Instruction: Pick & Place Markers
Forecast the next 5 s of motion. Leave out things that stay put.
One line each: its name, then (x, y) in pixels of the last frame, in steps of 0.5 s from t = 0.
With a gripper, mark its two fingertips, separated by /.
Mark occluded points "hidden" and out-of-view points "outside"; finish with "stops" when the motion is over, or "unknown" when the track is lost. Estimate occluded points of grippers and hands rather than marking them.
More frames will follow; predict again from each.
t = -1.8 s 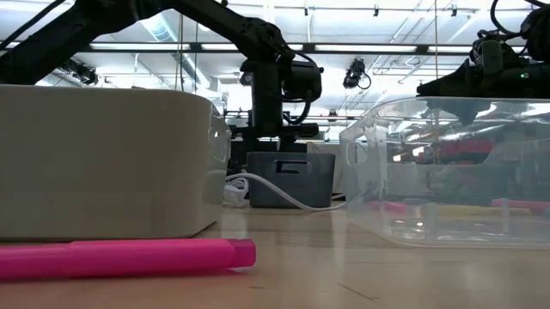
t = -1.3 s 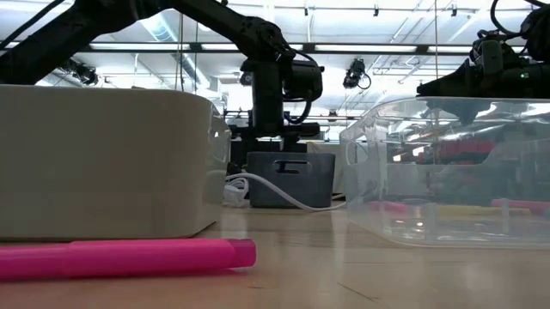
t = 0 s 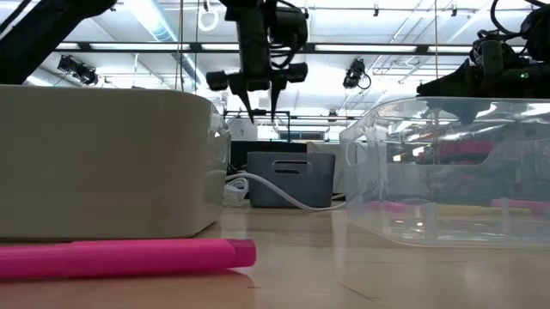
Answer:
robot's left gripper: (253, 121)/(271, 119) (237, 96)/(256, 94) (224, 87)/(243, 86) (215, 99)/(236, 98) (184, 101)/(208, 102) (154, 101)/(181, 104) (154, 111)/(181, 115) (161, 146)/(188, 149) (154, 177)/(182, 178) (155, 208)/(184, 209) (162, 211)/(183, 211)

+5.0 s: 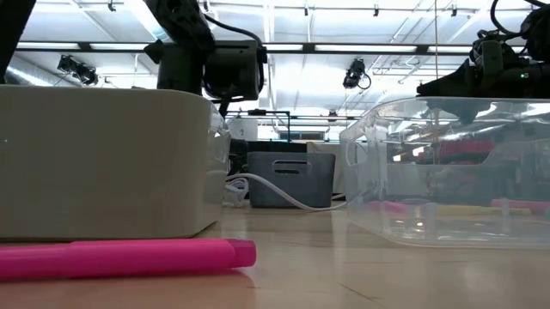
teal marker: hidden hidden hidden hidden hidden hidden (162, 84) (189, 66) (229, 47) (266, 35) hidden
robot's left gripper: (162, 211)/(183, 211) (171, 211)/(176, 211) (162, 173)/(167, 173) (169, 132)/(173, 132) (159, 107)/(161, 105) (143, 96)/(142, 93) (121, 98)/(119, 95) (154, 74)/(153, 71) (207, 52)/(206, 48) (243, 43)/(243, 39) (276, 32)/(276, 28)

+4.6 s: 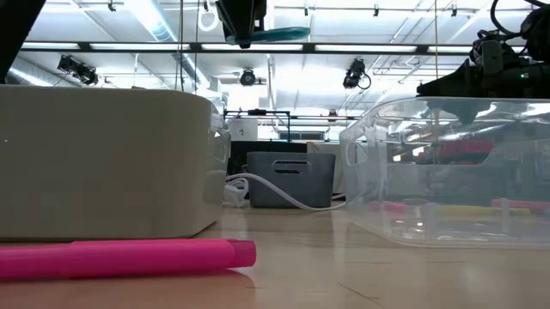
robot's left gripper: (244, 43)/(243, 39) (303, 21)/(303, 16) outside outside outside outside outside outside outside outside outside
robot's right gripper: (416, 90)/(416, 98) (416, 90)/(416, 98) (416, 88)/(416, 98) (434, 11)/(426, 30) outside outside outside outside outside outside outside

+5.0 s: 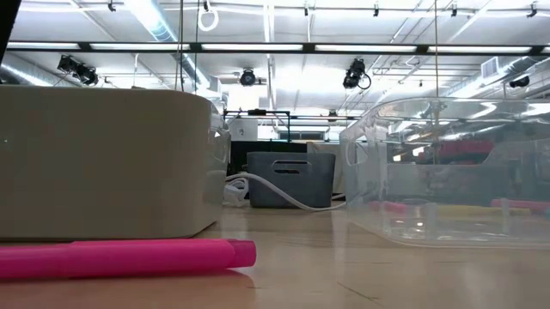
teal marker: hidden hidden (425, 1) (429, 65) (440, 109) (451, 153) (443, 195) (437, 212) stops
robot's right gripper: outside outside (421, 7)/(421, 11) (429, 79)/(428, 81) (451, 149)/(449, 150) (466, 178)/(460, 178) (449, 177)/(438, 180) (397, 73)/(386, 86) outside outside outside

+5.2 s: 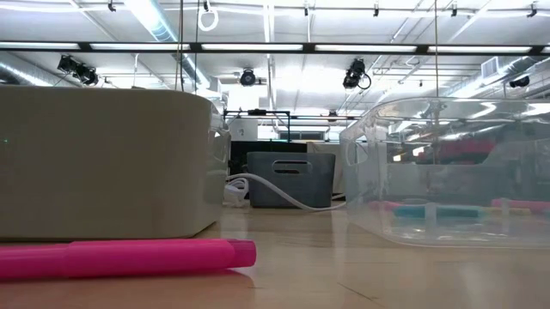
robot's left gripper: outside outside (92, 64)/(86, 52) (87, 100)/(71, 95) (100, 115)/(84, 110) (71, 157)/(53, 154) (76, 184)/(56, 184) (66, 200)/(44, 201) (67, 204)/(46, 205) (52, 205)/(47, 205) (80, 190)/(77, 190)

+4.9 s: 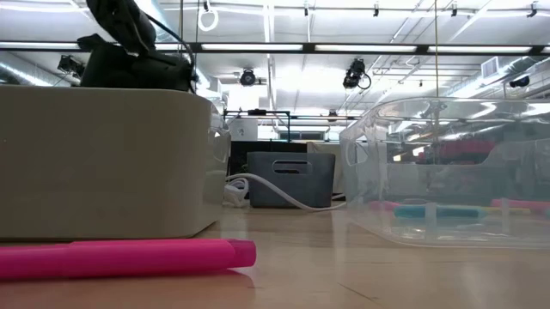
robot's left gripper: (71, 196)/(67, 196) (122, 146)/(120, 146) (176, 65)/(176, 63) outside outside outside outside outside outside stops

